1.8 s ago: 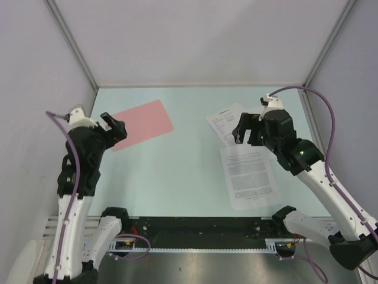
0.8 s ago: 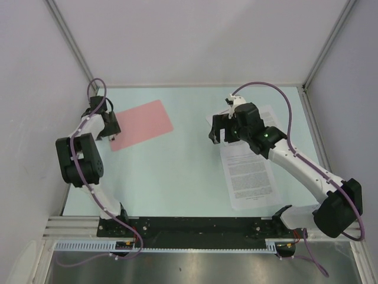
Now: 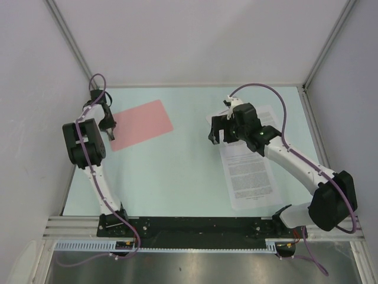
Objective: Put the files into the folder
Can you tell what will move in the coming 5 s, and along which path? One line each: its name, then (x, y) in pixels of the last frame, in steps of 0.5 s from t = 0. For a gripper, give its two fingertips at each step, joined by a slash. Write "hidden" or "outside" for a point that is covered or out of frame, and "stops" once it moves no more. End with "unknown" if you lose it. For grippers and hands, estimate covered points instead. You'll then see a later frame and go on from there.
pink clipboard folder: (138, 125) (146, 145) (149, 156) stops
printed white paper sheet: (250, 176) (250, 176) (250, 176) (250, 176) (250, 176) (250, 176) (250, 176) (250, 176) (218, 160) (175, 156) (167, 158)
robot's left gripper: (107, 132)/(111, 130) (116, 145)/(120, 145) (130, 149)/(130, 149) (171, 136)/(187, 139) (216, 155)/(230, 161) (220, 157)/(235, 157) (222, 161)/(235, 158) (228, 163)/(234, 161) (199, 151)/(199, 151) (158, 158)/(158, 158) (142, 167)/(153, 152)
robot's right gripper: (210, 137)/(228, 133) (206, 141)/(223, 141) (223, 141)/(240, 143) (262, 152)/(278, 164) (261, 157)/(276, 169) (255, 163)/(269, 175) (253, 160)/(266, 172) (250, 156)/(263, 168) (240, 160)/(256, 168) (210, 159)/(226, 163) (187, 151)/(202, 154)

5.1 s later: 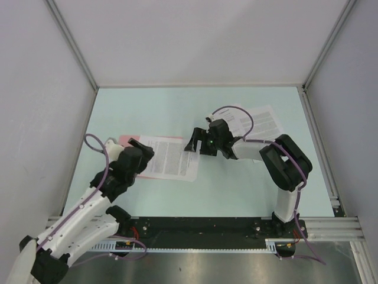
pink clipboard folder: (148, 157) (148, 157) (149, 157) (152, 156) (160, 158) stops
robot's left gripper: (137, 164)/(149, 148) (113, 153)/(130, 147) (112, 150)/(124, 148) (119, 151)/(124, 150) (123, 154)/(137, 152) (138, 176)/(150, 170) (144, 186)/(154, 174) (140, 183)/(151, 170) (138, 182)/(149, 168) stops
robot's right gripper: (186, 150)/(200, 153) (181, 148)/(195, 152) (182, 152)/(197, 154) (185, 153)/(199, 156) (189, 152)/(203, 154) (193, 158)/(208, 160) (191, 163)/(206, 165) (190, 163)/(205, 166) (187, 164)/(202, 167) stops

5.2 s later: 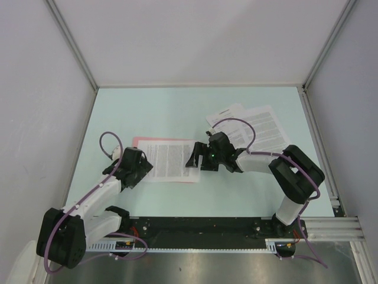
pink clipboard folder: (162, 159) (162, 159) (162, 159) (162, 159) (162, 159) (162, 159) (162, 159) (162, 159) (162, 159) (164, 159) (173, 159)
printed white paper sheet: (168, 161) (168, 161) (169, 162) (169, 163) (168, 162) (169, 161) (169, 160) (169, 160) (169, 160) (171, 160) (178, 158)
robot's left gripper: (137, 179)/(149, 167) (137, 180)/(149, 168) (137, 180)/(149, 168) (137, 180)/(149, 168) (137, 180)/(149, 168) (138, 180)/(149, 168) (138, 180)/(150, 167) (136, 178)/(149, 166) (123, 151)/(138, 148) (127, 157)/(141, 155) (140, 160)/(151, 157)
robot's right gripper: (187, 165)/(201, 168) (190, 163)/(201, 165) (191, 164)/(201, 167) (194, 167)/(201, 169) (192, 163)/(198, 165) (195, 167)/(197, 167) (198, 169)/(198, 169) (197, 168)/(197, 168) (198, 167)/(198, 167) (199, 166)/(199, 166) (208, 163)/(208, 163)

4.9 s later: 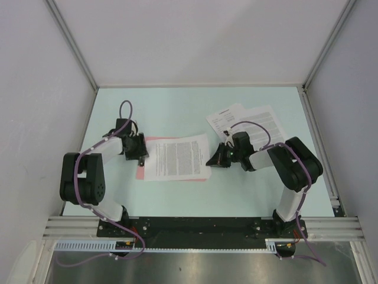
pink clipboard folder: (172, 159) (174, 159) (174, 159) (174, 159) (175, 159) (176, 157) stops
printed white paper sheet: (177, 158) (180, 158) (181, 159) (180, 158) (179, 157) (180, 155) (181, 153) (181, 151) stops
robot's left gripper: (139, 159)/(148, 156) (138, 161)/(148, 160) (139, 156)/(147, 156) (141, 157)/(146, 157) (141, 157)/(146, 156) (143, 155)/(148, 155) (144, 154)/(148, 153) (145, 154)/(149, 153) (146, 154)/(150, 153) (145, 158)/(149, 157) (143, 161)/(154, 160)
robot's right gripper: (206, 164)/(206, 164) (210, 164)/(210, 164) (210, 164)/(210, 164) (210, 163)/(210, 163) (208, 163)/(208, 163) (209, 161)/(209, 161) (210, 160)/(210, 160) (211, 156)/(211, 156) (212, 155)/(212, 155) stops

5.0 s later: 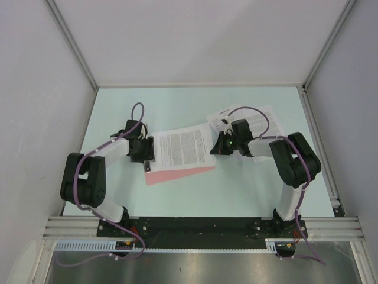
printed white paper sheet: (182, 149) (181, 149) (181, 149) (181, 149) (181, 149) (178, 156) (181, 156) stops
robot's left gripper: (143, 161)/(154, 160) (140, 161)/(152, 158) (139, 164)/(149, 161) (143, 163)/(146, 163) (145, 160)/(146, 160) (150, 161)/(150, 161) (134, 159)/(147, 155) (139, 159)/(144, 158) (140, 159)/(145, 159) (142, 159)/(146, 158) (145, 158)/(148, 157)
robot's right gripper: (211, 153)/(211, 153) (210, 154)/(210, 154) (210, 154)/(210, 154) (210, 154)/(210, 154) (210, 155)/(210, 155) (207, 161)/(207, 161) (212, 158)/(212, 158) stops

